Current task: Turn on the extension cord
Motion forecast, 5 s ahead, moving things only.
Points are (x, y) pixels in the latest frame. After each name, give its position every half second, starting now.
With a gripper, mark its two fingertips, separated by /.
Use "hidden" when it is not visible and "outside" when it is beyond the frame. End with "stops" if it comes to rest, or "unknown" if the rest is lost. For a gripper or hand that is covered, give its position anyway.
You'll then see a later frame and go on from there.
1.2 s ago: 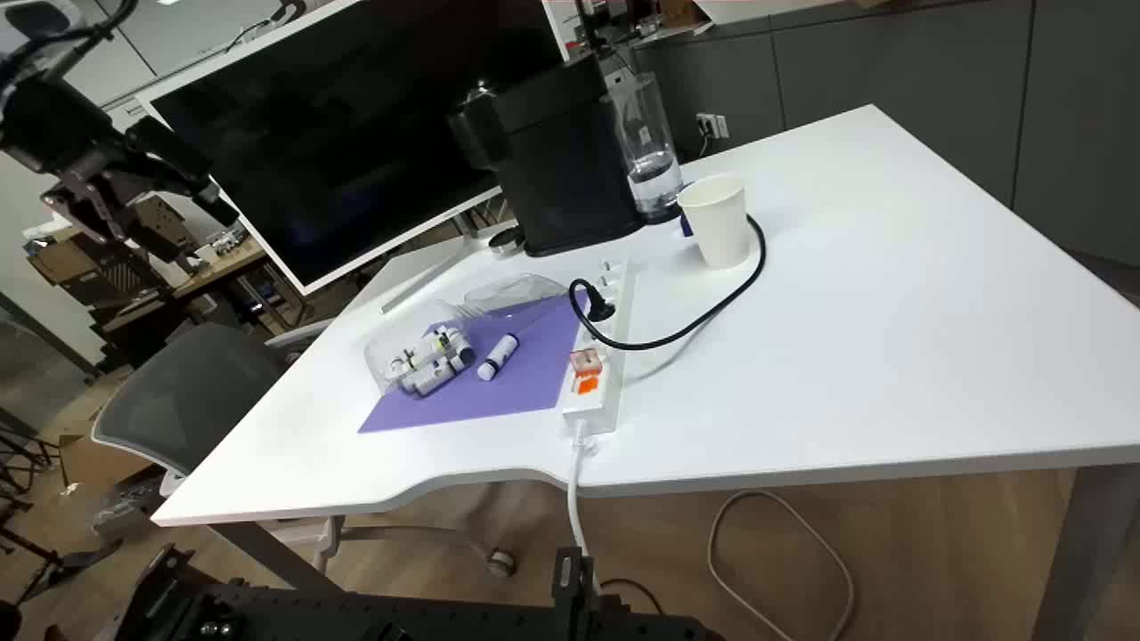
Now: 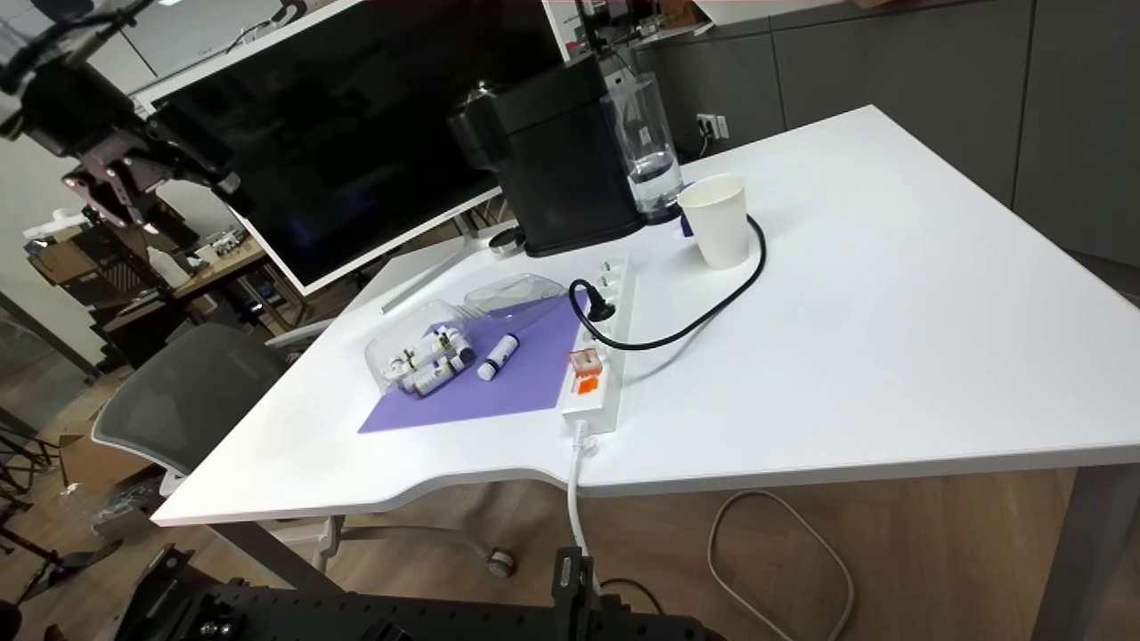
gripper: (251, 209)/(196, 239) (357, 167)/(297, 192) (478, 215)/(414, 236) (513, 260)/(449, 277) (520, 277)/(452, 298) (558, 324)/(504, 339) (585, 345)/(572, 349) (577, 357)/(577, 357) (580, 367)/(580, 367) (586, 376)/(586, 376) (595, 373)/(595, 373)

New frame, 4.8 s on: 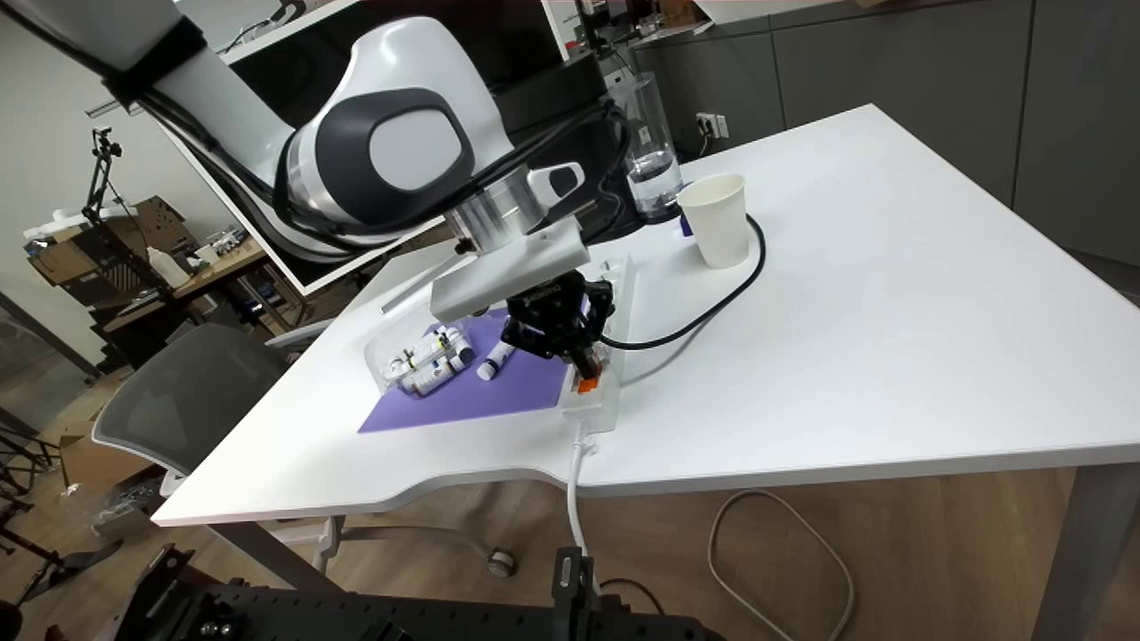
gripper: (594, 373)/(594, 373) (594, 371)/(593, 372) (591, 371)/(591, 372) (584, 373)/(583, 373) (581, 379)/(581, 380) (583, 381)/(582, 381) (590, 381)/(589, 381) (592, 380)/(591, 380) (595, 381)/(595, 381) (595, 380)/(595, 380) (573, 356)/(561, 359)

